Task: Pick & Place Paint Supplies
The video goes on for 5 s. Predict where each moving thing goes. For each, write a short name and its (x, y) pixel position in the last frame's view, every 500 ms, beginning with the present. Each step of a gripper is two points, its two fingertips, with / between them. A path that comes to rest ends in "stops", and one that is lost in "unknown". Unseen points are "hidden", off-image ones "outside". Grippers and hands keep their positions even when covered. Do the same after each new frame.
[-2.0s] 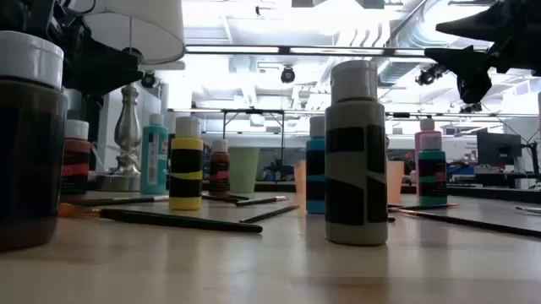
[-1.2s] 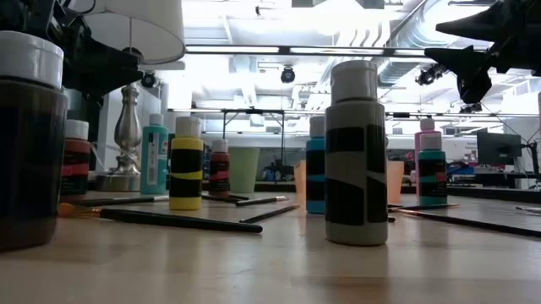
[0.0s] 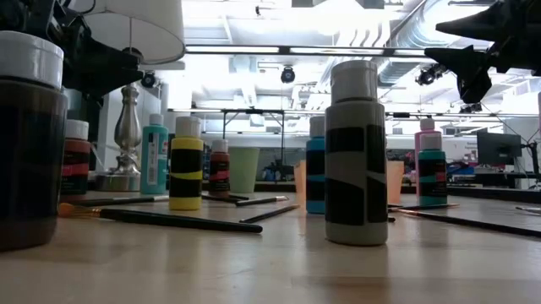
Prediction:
robot's right gripper: (437, 28)/(427, 49) (426, 46)/(423, 66) (416, 45)/(416, 62) (412, 48)/(414, 70) (432, 86)/(426, 95) (431, 103)/(426, 116) (441, 129)/(439, 143) (439, 155)/(432, 162) (432, 174)/(430, 178) (432, 151)/(430, 161) (431, 138)/(428, 148)

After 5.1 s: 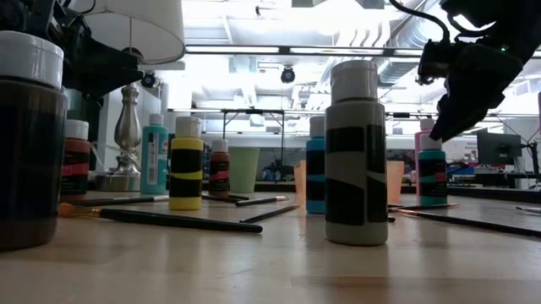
teal paint bottle with black tape: (432, 171) (432, 171) (431, 171) (423, 164) (395, 124) (377, 88) hidden hidden (311, 161) (309, 166) (308, 169)
robot's right gripper: (430, 138)/(427, 147) (426, 139)/(425, 145) (428, 142)/(427, 146) (419, 134)/(419, 139) (391, 89)/(393, 97) (353, 64)/(357, 69) (317, 114)/(322, 117) (305, 138)/(311, 140) (302, 153)/(309, 154) stops

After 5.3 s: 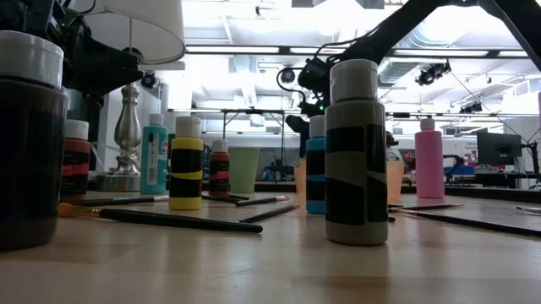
magenta paint bottle with black tape: hidden hidden hidden hidden hidden hidden hidden hidden hidden (482, 84) (421, 93)
robot's right gripper: (300, 154)/(311, 156) (298, 138)/(313, 143) (318, 105)/(328, 113) (417, 52)/(409, 74) outside/(527, 43) outside outside outside outside outside/(532, 70) (408, 49)/(405, 59)

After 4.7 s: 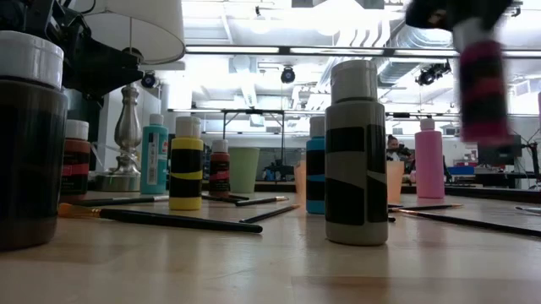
magenta paint bottle with black tape: (482, 84) (381, 98) hidden hidden hidden hidden hidden hidden hidden hidden hidden
robot's right gripper: (483, 29)/(463, 46) (378, 71)/(379, 77) (347, 96)/(352, 99) (328, 129)/(336, 132) (320, 144)/(328, 146) (318, 153)/(326, 154) (316, 153)/(325, 154) (316, 153)/(325, 154) (313, 152)/(326, 155) (315, 142)/(329, 145) (321, 112)/(330, 116)

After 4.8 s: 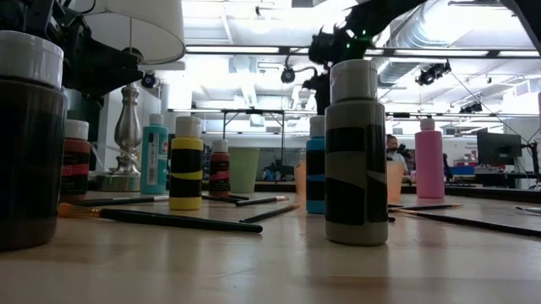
blue paint bottle with black tape: (320, 165) (320, 165) (320, 165) (320, 165) (320, 165) (320, 165) (320, 165) (320, 165) (322, 110) hidden hidden
robot's right gripper: (319, 125)/(331, 129) (329, 85)/(332, 90) (363, 40)/(352, 54) (360, 55)/(342, 67) (332, 98)/(313, 107) (326, 120)/(309, 129) (321, 131)/(305, 138) (314, 129)/(308, 134) (314, 78)/(316, 88) (343, 65)/(346, 72) (350, 100)/(356, 103)

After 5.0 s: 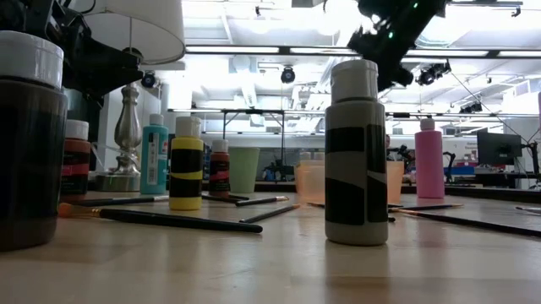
tall pink paint bottle: (429, 160) (429, 160) (429, 160) (429, 160) (429, 160) (429, 160) (429, 160) (429, 160) (429, 160) (428, 160) (418, 140)
robot's right gripper: (350, 100)/(356, 103) (335, 141)/(342, 143) (327, 154)/(334, 155) (324, 159)/(332, 160) (322, 155)/(335, 157) (337, 138)/(351, 141) (381, 109)/(395, 112) (414, 113)/(431, 114) (413, 129)/(431, 130) (417, 130)/(426, 131) (416, 118)/(424, 119)

